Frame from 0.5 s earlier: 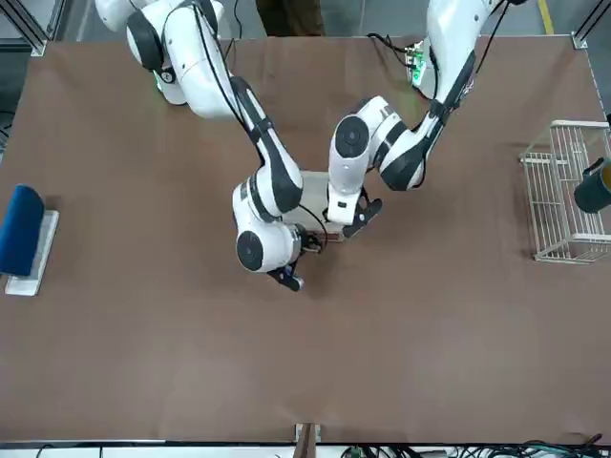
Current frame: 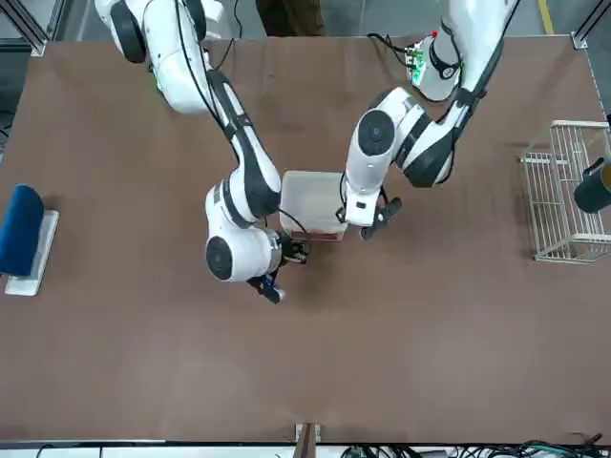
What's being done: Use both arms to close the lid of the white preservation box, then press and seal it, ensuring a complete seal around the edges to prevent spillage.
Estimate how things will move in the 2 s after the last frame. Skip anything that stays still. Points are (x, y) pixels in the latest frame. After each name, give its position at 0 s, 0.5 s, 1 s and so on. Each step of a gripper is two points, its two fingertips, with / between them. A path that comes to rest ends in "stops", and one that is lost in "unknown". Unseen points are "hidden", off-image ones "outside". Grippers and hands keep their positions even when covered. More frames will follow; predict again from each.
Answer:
left gripper: (306, 255)/(307, 248) (249, 272)/(251, 265) (191, 281)/(194, 274) (125, 257)/(128, 250) (84, 226)/(88, 218)
right gripper: (338, 213)/(341, 219) (379, 208)/(384, 217) (425, 204)/(430, 214) (470, 185)/(474, 198) (487, 148)/(490, 164)

